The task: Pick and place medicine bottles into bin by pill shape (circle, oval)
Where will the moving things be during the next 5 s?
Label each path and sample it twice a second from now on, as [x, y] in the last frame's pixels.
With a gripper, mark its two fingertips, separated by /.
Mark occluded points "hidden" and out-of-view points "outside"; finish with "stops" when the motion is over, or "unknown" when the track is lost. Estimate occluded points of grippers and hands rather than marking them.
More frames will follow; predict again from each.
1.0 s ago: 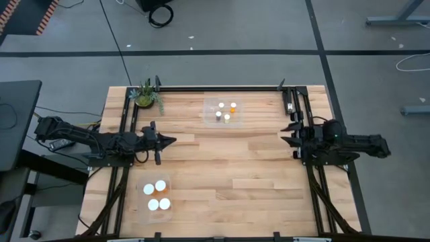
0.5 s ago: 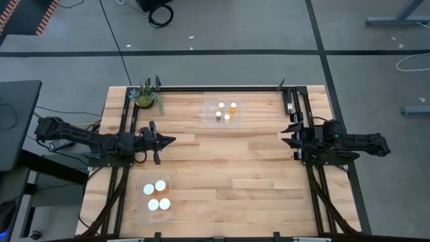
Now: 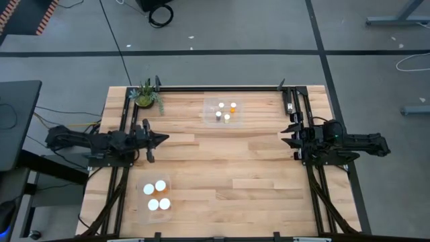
robot's right gripper: [281, 138]/[281, 132] [281, 140]/[280, 134] [270, 150]/[269, 145] [270, 150]/[269, 145] [269, 146]/[268, 141] [267, 136]/[267, 131] stops

